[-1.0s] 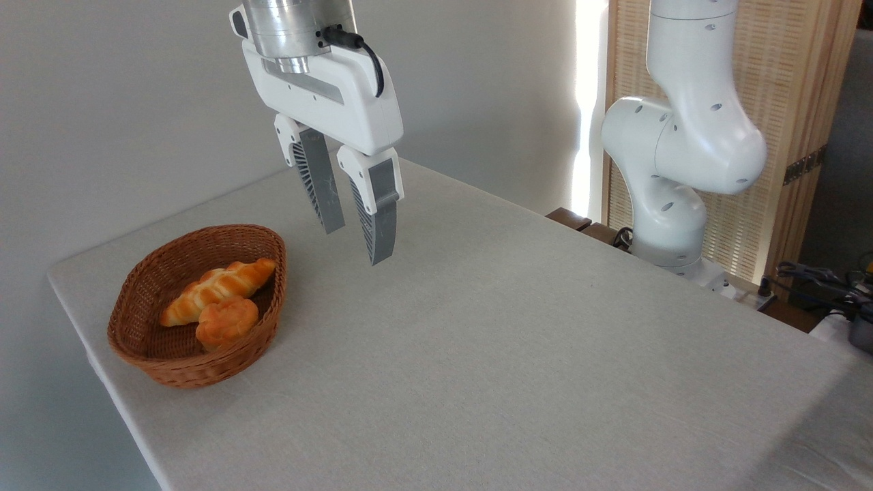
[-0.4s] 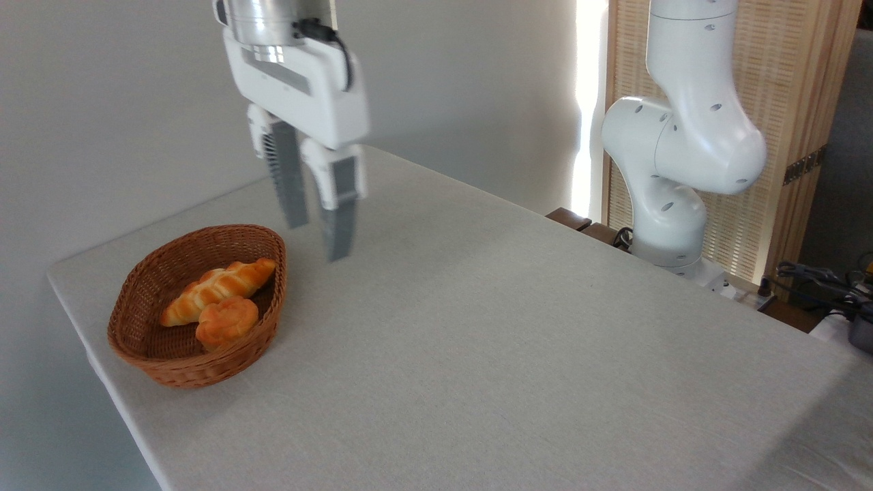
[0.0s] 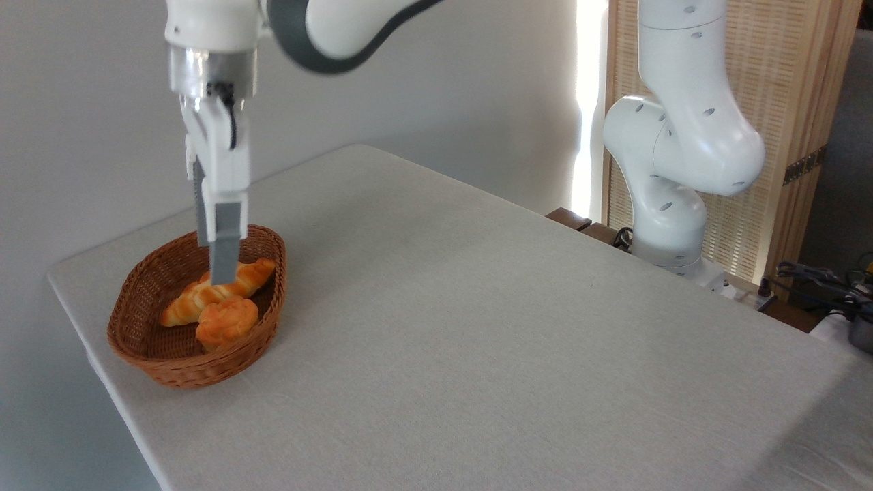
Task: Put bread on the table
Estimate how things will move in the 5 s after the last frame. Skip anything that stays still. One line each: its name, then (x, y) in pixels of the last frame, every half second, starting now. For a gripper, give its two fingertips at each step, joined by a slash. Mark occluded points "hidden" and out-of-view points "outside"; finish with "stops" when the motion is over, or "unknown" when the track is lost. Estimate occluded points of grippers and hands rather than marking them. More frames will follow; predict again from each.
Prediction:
round orange muffin bread: (226, 325) (226, 325) (225, 327) (217, 315) (209, 277) (310, 290) (348, 342) (353, 359) stops
robot gripper: (210, 245)/(222, 284) (228, 303)/(235, 340) (226, 310)/(233, 345) (219, 312)/(223, 324) (207, 266)/(214, 283) (309, 282)/(309, 296) (351, 334)/(342, 351) (346, 315)/(331, 360) (323, 245)/(344, 292) (324, 247)/(364, 286) (325, 243)/(371, 278)

